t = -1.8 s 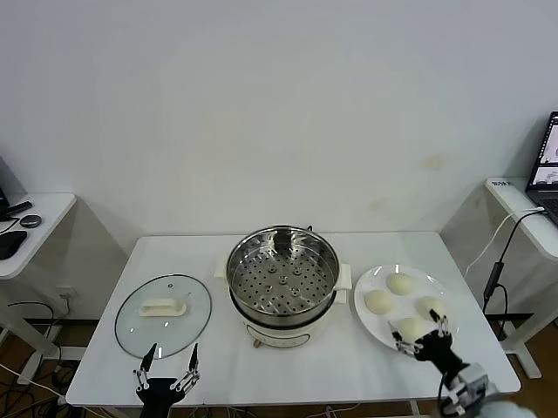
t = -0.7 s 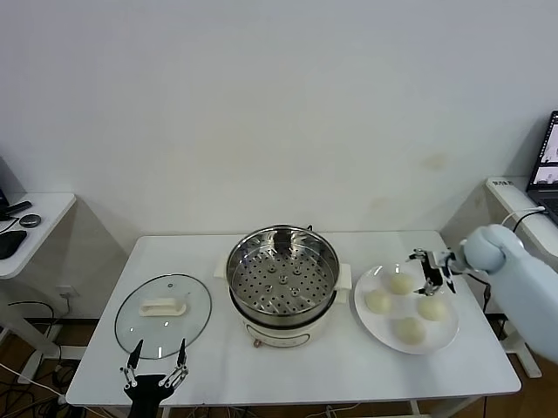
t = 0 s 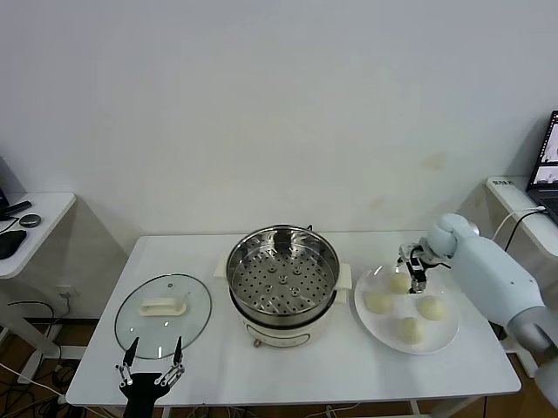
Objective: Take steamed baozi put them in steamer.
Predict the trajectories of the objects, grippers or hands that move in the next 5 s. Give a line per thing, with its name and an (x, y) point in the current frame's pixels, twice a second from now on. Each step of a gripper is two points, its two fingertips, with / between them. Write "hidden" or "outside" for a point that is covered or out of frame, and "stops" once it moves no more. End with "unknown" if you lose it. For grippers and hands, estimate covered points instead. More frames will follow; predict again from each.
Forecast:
white baozi: (400, 283) (399, 282) (396, 261) (366, 237) (306, 221) (280, 249) stops
robot's left gripper: (135, 338)/(177, 338) (134, 338)/(175, 337) (132, 338)/(174, 337) (134, 330)/(176, 330) (125, 324)/(168, 323) (118, 325)/(162, 322) stops
robot's right gripper: (397, 268)/(405, 295) (396, 276)/(401, 294) (399, 269)/(402, 281) (366, 213)/(372, 226) (284, 225)/(298, 236) (271, 252)/(288, 257) (270, 252)/(290, 257) (267, 241)/(297, 251) (315, 223)/(339, 247) (383, 253)/(397, 283) (390, 279)/(400, 309)

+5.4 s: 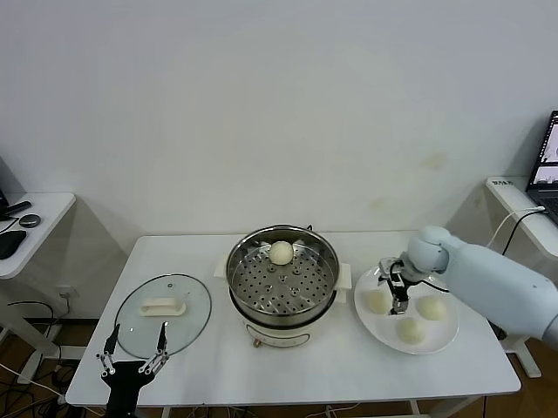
white baozi: (378, 301) (377, 296) (376, 289) (355, 248) (304, 239) (264, 260) (253, 274) stops
robot's left gripper: (117, 324)/(161, 323) (116, 325)/(160, 324) (116, 324)/(160, 322) (122, 317)/(166, 316) (116, 315)/(160, 314) (110, 320)/(155, 318) (108, 319)/(153, 317) (108, 315)/(153, 314) (116, 314)/(161, 313) (114, 319)/(158, 319) (111, 324)/(155, 323)
robot's right gripper: (378, 288)/(386, 316) (374, 291)/(379, 313) (375, 283)/(379, 298) (358, 229)/(362, 247) (295, 234)/(298, 252) (262, 260)/(264, 277) (252, 267)/(254, 288) (274, 245)/(280, 276) (363, 254)/(377, 286) (410, 295)/(423, 327) (421, 315)/(432, 348)

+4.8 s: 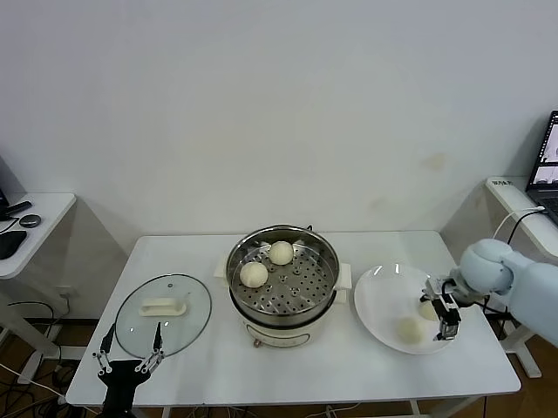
white baozi: (410, 330) (409, 329) (408, 328) (406, 305) (370, 262) (311, 261) (283, 286) (281, 295) stops
robot's left gripper: (112, 324)/(157, 323) (110, 324)/(154, 324) (108, 324)/(152, 323) (108, 323)/(152, 322) (106, 319)/(151, 318) (99, 321)/(145, 319) (94, 324)/(139, 321) (93, 324)/(139, 321) (91, 322)/(137, 319) (100, 317)/(145, 315) (101, 318)/(146, 317)
robot's right gripper: (420, 310)/(432, 342) (415, 316)/(424, 348) (405, 320)/(411, 342) (407, 309)/(412, 324) (370, 240)/(378, 256) (295, 261)/(311, 273) (270, 289)/(289, 294) (269, 298)/(295, 301) (275, 259)/(309, 272) (364, 229)/(384, 259) (427, 266)/(439, 297)

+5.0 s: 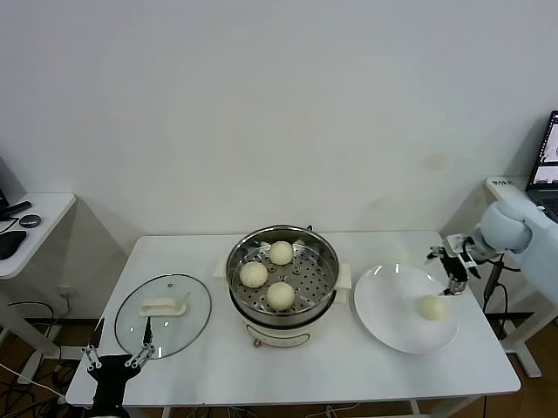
white baozi: (431, 307) (430, 307) (430, 305) (424, 289) (389, 250) (323, 247) (311, 256) (306, 264) stops
robot's left gripper: (101, 318)/(146, 317) (96, 323)/(141, 322) (95, 324)/(141, 322) (97, 322)/(142, 320) (105, 316)/(149, 315) (101, 315)/(146, 313) (95, 315)/(141, 313) (93, 314)/(139, 312) (96, 313)/(141, 312) (101, 312)/(146, 311) (108, 310)/(154, 310)
robot's right gripper: (427, 266)/(439, 297) (432, 287)/(442, 317) (425, 296)/(432, 319) (426, 288)/(431, 304) (381, 235)/(385, 253) (320, 242)/(323, 260) (305, 258)/(307, 275) (304, 261)/(307, 280) (307, 241)/(308, 272) (314, 217)/(302, 249) (350, 216)/(322, 243)

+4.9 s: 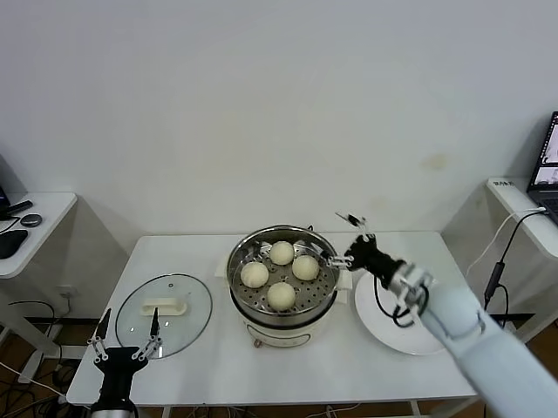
glass lid with cream handle: (163, 315) (163, 315) (163, 315) (163, 315) (162, 312) (159, 298) (155, 284) (168, 271) (227, 260) (267, 256) (280, 268)
robot's left gripper: (107, 309)/(152, 309) (119, 313)/(162, 320) (151, 308)/(166, 329) (153, 289)/(158, 310) (156, 277)/(159, 297) (156, 283)/(158, 291) (139, 271)/(140, 274) (145, 233)/(148, 236) (221, 213)/(222, 217) (258, 219)/(258, 222) (273, 230)/(273, 233)
robot's right gripper: (341, 212)/(316, 240) (428, 260)/(390, 272) (501, 293)/(455, 294) (513, 309)/(466, 307) (510, 318)/(463, 315) (500, 321)/(455, 319) (474, 324)/(432, 325) (427, 334)/(392, 339) (409, 337)/(375, 344) (405, 336)/(371, 344) (401, 337)/(368, 346)

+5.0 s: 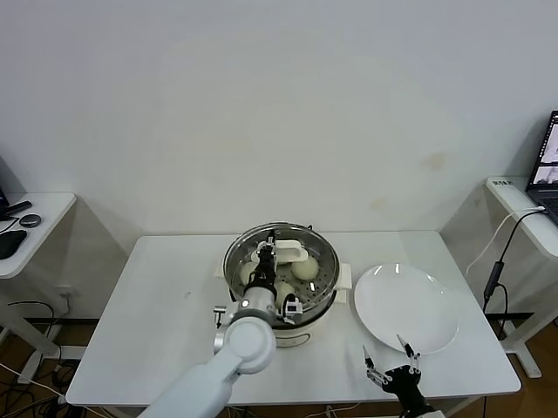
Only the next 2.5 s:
robot's left gripper: (272, 229)/(273, 233) (275, 233)/(276, 236) (278, 235)/(278, 239) (270, 230)/(275, 248) (249, 262)/(280, 288) (173, 329)/(215, 335)

